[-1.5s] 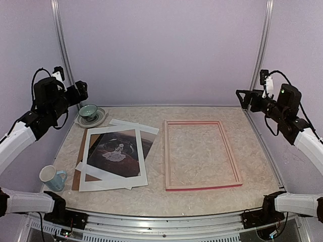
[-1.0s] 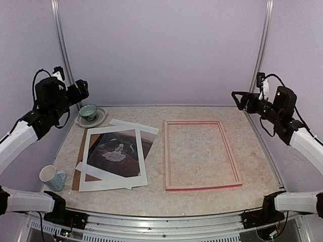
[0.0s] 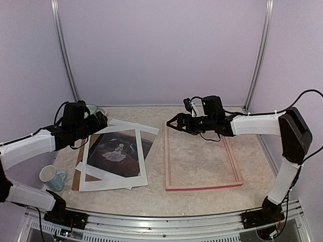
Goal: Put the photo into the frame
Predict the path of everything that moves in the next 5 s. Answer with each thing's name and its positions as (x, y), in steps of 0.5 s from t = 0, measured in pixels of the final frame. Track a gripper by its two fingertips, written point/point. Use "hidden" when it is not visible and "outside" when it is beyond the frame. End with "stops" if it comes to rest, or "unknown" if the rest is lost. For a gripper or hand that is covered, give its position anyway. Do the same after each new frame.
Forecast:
robot's left gripper: (90, 127)/(106, 118) (96, 135)/(112, 127) (99, 142)/(116, 134) (99, 148)/(116, 140) (100, 153)/(117, 145) (101, 156)/(118, 149) (102, 158)/(119, 151) stops
robot's right gripper: (167, 124)/(179, 128) (149, 130)/(163, 137) (144, 140)/(158, 148) (143, 142)/(157, 153) (144, 145)/(158, 157) (144, 147)/(158, 159) (142, 146)/(156, 158) (141, 145)/(154, 158) (139, 145)/(151, 158) (140, 147)/(149, 158) (145, 155)/(148, 159)

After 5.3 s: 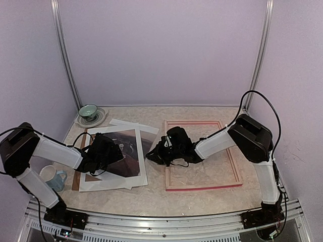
clear glazing sheet: (119, 150) (121, 148) (125, 147) (140, 145) (158, 147) (171, 149) (178, 149) (183, 150) (188, 150) (191, 151) (193, 152)
robot's left gripper: (104, 158)/(121, 151) (104, 155)/(120, 147) (104, 156)/(120, 148) (104, 155)/(120, 147) (105, 152)/(121, 143) (118, 139)/(133, 130) (130, 134)/(145, 125) (133, 136)/(148, 128) (138, 134)/(153, 126) (140, 136)/(155, 128) (141, 135)/(156, 127)
robot's right gripper: (147, 156)/(148, 158) (150, 152)/(150, 152) (154, 148)/(154, 148) (170, 140)/(170, 140) (189, 141)/(189, 141) (201, 142)/(201, 142) (204, 141)/(205, 141) (208, 142)/(208, 142) (213, 144)/(214, 144) (215, 145)/(216, 145) (217, 146)/(218, 146)

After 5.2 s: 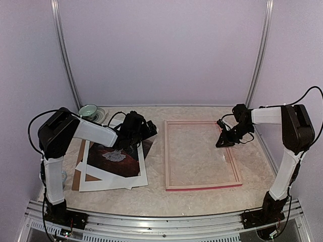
robot's left gripper: (140, 135)/(155, 127) (141, 134)/(156, 126) (148, 130)/(163, 123) (151, 132)/(167, 125) (158, 132)/(174, 126) (162, 136)/(178, 131) (162, 140)/(177, 135) (162, 141)/(178, 136) (162, 142)/(178, 137) (161, 142)/(177, 137) (159, 142)/(174, 136)
robot's right gripper: (217, 146)/(218, 146) (218, 146)/(221, 146) (218, 146)/(221, 146) (217, 147)/(225, 149) (217, 147)/(225, 149) (216, 145)/(226, 149) (216, 144)/(226, 148) (216, 142)/(227, 147) (212, 143)/(223, 148) (210, 140)/(220, 146) (208, 140)/(218, 147)

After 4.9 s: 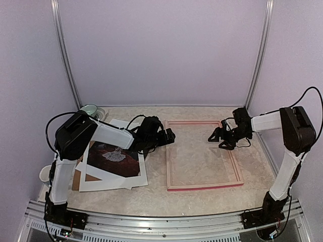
clear glazing sheet: (194, 152) (193, 152) (191, 152) (191, 152) (191, 152) (191, 152) (191, 152) (189, 152) (187, 151) stops
robot's left gripper: (159, 142)/(174, 136) (159, 142)/(174, 136) (151, 143)/(164, 136) (157, 144)/(166, 138) (160, 149)/(164, 145) (163, 146)/(163, 145) (164, 142)/(164, 141) (163, 138)/(163, 137) (157, 137)/(158, 136) (156, 142)/(157, 140) (157, 143)/(160, 140)
robot's right gripper: (209, 140)/(219, 147) (207, 140)/(216, 147) (203, 141)/(211, 148) (201, 139)/(212, 147) (206, 138)/(218, 144) (209, 142)/(221, 148) (210, 141)/(222, 148) (206, 139)/(216, 147) (205, 138)/(215, 146) (205, 137)/(215, 146) (203, 132)/(213, 141)

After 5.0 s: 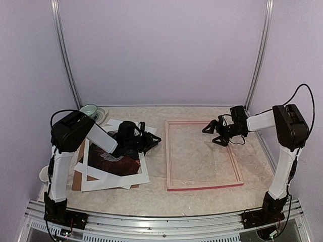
robot's left gripper: (157, 143)/(160, 140) (157, 143)/(162, 139) (157, 143)/(164, 138) (156, 144)/(164, 140) (157, 144)/(164, 141) (157, 144)/(165, 141) (159, 143)/(166, 140) (161, 143)/(168, 139) (165, 142)/(172, 138) (165, 144)/(171, 140) (165, 144)/(171, 141)
robot's right gripper: (203, 131)/(212, 141) (201, 129)/(209, 139) (203, 129)/(214, 138) (202, 126)/(213, 135) (198, 124)/(207, 133) (201, 120)/(207, 132) (203, 121)/(207, 131) (203, 123)/(207, 130) (205, 120)/(210, 127) (206, 136)/(212, 144) (206, 140)/(212, 148)

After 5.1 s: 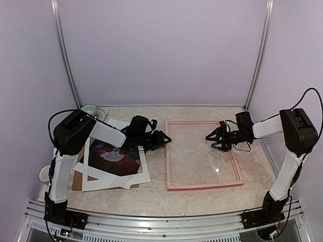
clear glazing sheet: (189, 150) (192, 147) (198, 148) (201, 150) (202, 151) stops
robot's left gripper: (165, 144)/(171, 141) (166, 144)/(172, 140) (170, 144)/(177, 140) (168, 147)/(176, 143) (163, 151)/(172, 146) (169, 149)/(176, 145) (174, 148)/(181, 145) (174, 151)/(182, 148) (173, 153)/(180, 150) (173, 153)/(179, 151) (174, 154)/(178, 153)
robot's right gripper: (206, 138)/(211, 146) (207, 124)/(210, 129) (212, 130)/(215, 134) (218, 133)/(220, 137) (218, 136)/(221, 140) (220, 137)/(223, 141) (225, 136)/(228, 141) (227, 137)/(230, 142) (226, 141)/(229, 145) (226, 139)/(228, 142) (227, 137)/(228, 140)

